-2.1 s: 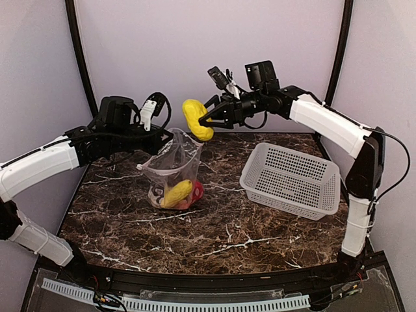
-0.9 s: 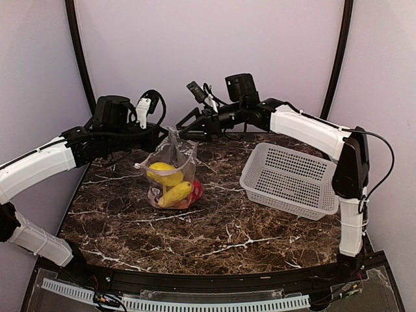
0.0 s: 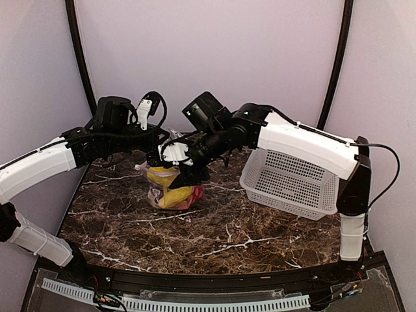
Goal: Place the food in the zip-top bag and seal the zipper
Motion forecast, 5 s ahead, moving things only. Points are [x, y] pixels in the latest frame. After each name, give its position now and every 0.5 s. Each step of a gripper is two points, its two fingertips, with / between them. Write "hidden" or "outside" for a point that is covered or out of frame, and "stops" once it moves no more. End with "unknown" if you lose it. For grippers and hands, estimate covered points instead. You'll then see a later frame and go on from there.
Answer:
yellow toy mango: [164, 175] [170, 171] [183, 179] [190, 182] stops
clear zip-top bag: [172, 172] [171, 177] [187, 183] [188, 183] [189, 184] [191, 184] [190, 180] [193, 180] stops
yellow toy corn: [176, 196] [172, 186] [184, 193] [185, 196] [188, 199] [189, 199] [189, 192] [185, 196] stops
crimson toy fruit: [194, 192] [198, 189] [215, 205] [215, 207] [216, 206] [216, 206] [211, 205] [209, 209] stops
orange-red toy tomato: [183, 201] [183, 196] [196, 205] [197, 207] [200, 209] [201, 209] [198, 207] [192, 211] stops
purple toy grapes: [162, 194] [160, 192] [176, 201] [176, 203] [178, 206] [179, 205] [175, 203] stops
pale toy cabbage: [161, 198] [163, 201] [178, 210] [178, 212] [180, 214] [180, 214] [176, 214] stops
robot's left gripper: [167, 135]/[168, 135] [168, 124]/[168, 124] [160, 121]/[174, 126] [116, 138]/[132, 146] [142, 155]/[155, 166] [161, 160]/[164, 164] [154, 158]/[155, 158] [155, 158]/[155, 158] [156, 158]/[156, 158] [156, 158]/[157, 160] [163, 156]/[164, 159]
robot's right gripper: [171, 188]/[166, 169] [164, 154]/[164, 154] [174, 159]/[174, 159] [178, 161]/[178, 161] [184, 166]/[183, 166] [186, 165]/[186, 165] [199, 151]/[199, 148] [184, 159]/[181, 129] [170, 167]/[170, 145] [170, 156]/[170, 154] [170, 155]/[170, 154]

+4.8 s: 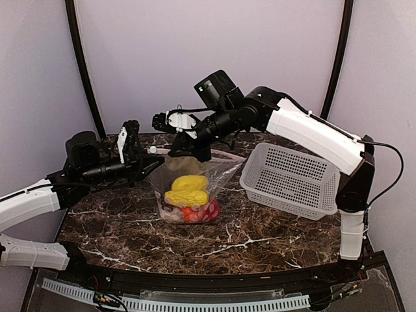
yellow toy corn: [186, 198] [188, 198] [189, 199] [189, 200] [188, 201] [188, 201] [185, 200] [186, 197] [187, 194] [187, 193] [189, 188]
orange-red toy tomato: [192, 213] [193, 212] [194, 212] [195, 214] [195, 215] [195, 215] [194, 214] [195, 212] [195, 210] [195, 209] [199, 204]
robot's right gripper: [170, 155]/[170, 154] [170, 155]/[170, 154] [164, 159]/[164, 146] [158, 167]/[157, 156] [156, 161]/[156, 159] [157, 159]/[157, 157] [173, 159]/[173, 157] [201, 153]/[201, 152] [227, 150]/[227, 149] [234, 150]/[234, 148] [236, 150]/[236, 148]

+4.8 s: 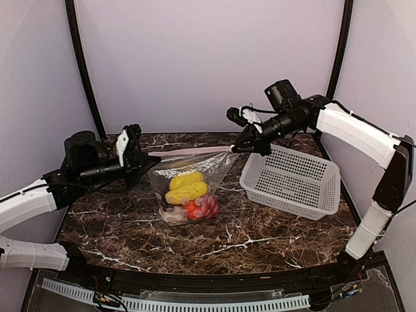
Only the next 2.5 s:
yellow toy mango: [187, 181] [194, 174] [204, 147] [203, 184] [220, 217] [221, 218]
clear zip-top bag: [190, 183] [194, 173] [200, 151] [207, 170] [212, 204] [213, 205]
yellow toy corn: [187, 193] [193, 183] [201, 157] [207, 164] [209, 209] [209, 211]
crimson toy fruit: [208, 205] [216, 200] [218, 168] [218, 170] [220, 174] [220, 174]
orange-red toy tomato: [195, 209] [203, 199] [208, 170] [207, 174] [221, 191] [221, 192]
purple toy grapes: [173, 204] [179, 194] [188, 167] [195, 171] [203, 187] [203, 187]
pale toy cabbage: [174, 214] [183, 208] [190, 175] [191, 165] [192, 177] [192, 177]
robot's left gripper: [158, 158]/[159, 158] [162, 143]/[163, 144] [166, 130]/[167, 132] [149, 144]/[153, 151] [134, 129]/[148, 137] [121, 120]/[145, 123]
robot's right gripper: [235, 150]/[235, 148] [236, 134]/[236, 133] [237, 128]/[238, 127] [234, 165]/[233, 156] [257, 140]/[263, 122] [290, 119]/[310, 113]

